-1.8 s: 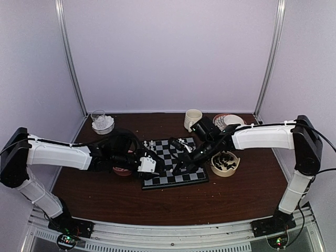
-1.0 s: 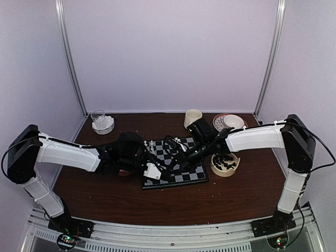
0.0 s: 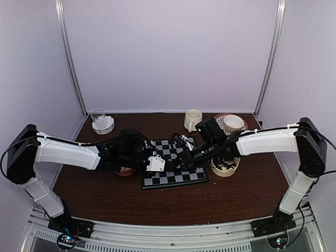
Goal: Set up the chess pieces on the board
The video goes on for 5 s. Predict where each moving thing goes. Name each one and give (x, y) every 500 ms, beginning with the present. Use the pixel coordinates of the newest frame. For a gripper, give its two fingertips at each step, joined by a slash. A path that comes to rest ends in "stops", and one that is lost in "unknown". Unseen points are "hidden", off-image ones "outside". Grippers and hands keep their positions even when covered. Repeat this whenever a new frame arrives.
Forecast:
white chess pawn: hidden hidden hidden hidden hidden (178, 161) (182, 167) (184, 172) hidden hidden hidden
left gripper: (174, 167)/(174, 165) (173, 159)/(173, 157) (175, 156)/(175, 154) (176, 156)/(176, 154) (177, 157)/(177, 155) (171, 168)/(171, 156) (159, 163)/(161, 154) (142, 158)/(152, 147) (133, 161)/(142, 146) (125, 160)/(134, 143) (120, 159)/(126, 144)
right gripper: (175, 171)/(171, 163) (176, 163)/(172, 160) (174, 157)/(172, 154) (174, 157)/(172, 154) (174, 157)/(173, 155) (178, 161)/(178, 158) (183, 168)/(182, 165) (186, 172)/(183, 170) (185, 173)/(182, 171) (184, 173)/(181, 171) (177, 174)/(174, 172)

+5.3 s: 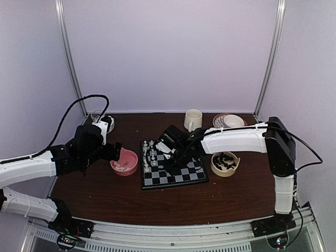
left gripper: (116, 159)/(121, 144) (116, 159)/(121, 145) (117, 160)/(121, 145) (117, 160)/(121, 145) (117, 160)/(121, 145) (117, 161)/(122, 147) (118, 163)/(122, 149) (119, 164)/(124, 150) (117, 165)/(122, 151) (117, 166)/(122, 152) (122, 166)/(125, 153)
right gripper: (172, 175)/(169, 173) (160, 175)/(158, 173) (156, 173)/(154, 171) (156, 172)/(153, 170) (156, 172)/(152, 170) (163, 172)/(159, 168) (176, 171)/(170, 165) (194, 159)/(188, 147) (200, 155)/(193, 140) stops

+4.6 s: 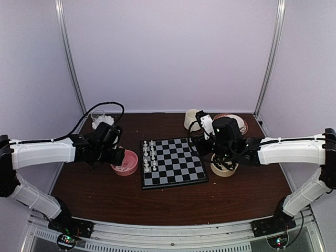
right gripper: (201, 156)/(193, 141) (201, 156)/(193, 141) (200, 156)/(192, 141) (198, 156)/(190, 141) (198, 155)/(190, 140) (199, 155)/(190, 140) (191, 146)/(183, 136) (180, 134)/(176, 130) (178, 134)/(175, 130) (174, 143)/(172, 139) (172, 150)/(170, 146)

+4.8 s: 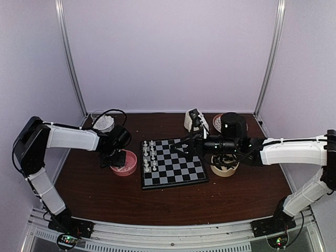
left gripper: (122, 166)/(125, 154) (121, 165)/(124, 153) (121, 164)/(124, 152) (122, 164)/(125, 152) (124, 164)/(127, 153) (128, 164)/(131, 152) (130, 164)/(133, 153) (128, 164)/(132, 153) (127, 164)/(130, 152) stops
right gripper: (172, 150)/(170, 145) (172, 152)/(170, 149) (172, 154)/(170, 151) stops

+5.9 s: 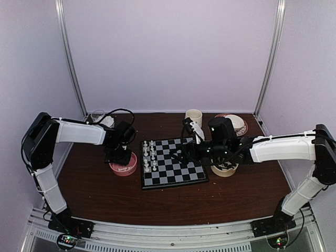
white chess piece: (121, 169) (121, 169) (121, 169) (121, 169) (121, 169) (121, 169) (121, 169) (122, 168) (122, 166) (123, 156) (139, 147)
left gripper: (127, 165)/(131, 153) (124, 165)/(129, 155) (123, 164)/(127, 156) (120, 164)/(124, 156) (118, 164)/(120, 157) (117, 165)/(119, 158) (119, 167)/(120, 160) (119, 169)/(120, 164) (120, 167)/(121, 164) (121, 158)/(122, 155) (136, 149)/(137, 146)
right gripper: (171, 156)/(169, 153) (171, 156)/(169, 153) (171, 156)/(169, 153) (172, 154)/(170, 151) (173, 151)/(171, 148) (174, 149)/(172, 145) (174, 149)/(172, 145) (174, 149)/(172, 145) (174, 149)/(172, 145) (175, 149)/(173, 145) (178, 146)/(176, 143)

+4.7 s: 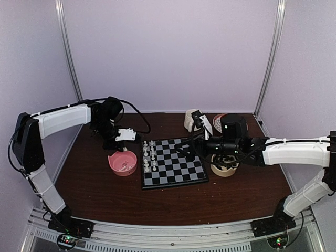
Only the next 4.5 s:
white chess piece: (124, 149) (152, 145) (162, 148) (168, 149) (170, 150) (172, 150) (173, 150) (178, 145) (181, 155) hidden
left gripper: (122, 151)/(123, 148) (149, 147)/(149, 144) (159, 149)/(159, 146) (165, 151)/(166, 148) (168, 151)/(168, 149) (170, 152)/(170, 149) (172, 155)/(171, 147) (166, 157)/(164, 148) (139, 151)/(144, 140) (124, 160)/(131, 145)
right gripper: (176, 149)/(174, 145) (180, 144)/(178, 140) (177, 147)/(176, 144) (176, 150)/(175, 147) (174, 151)/(173, 148) (172, 152)/(172, 149) (174, 152)/(174, 149) (180, 146)/(180, 143) (182, 155)/(180, 153) (182, 169)/(179, 166)

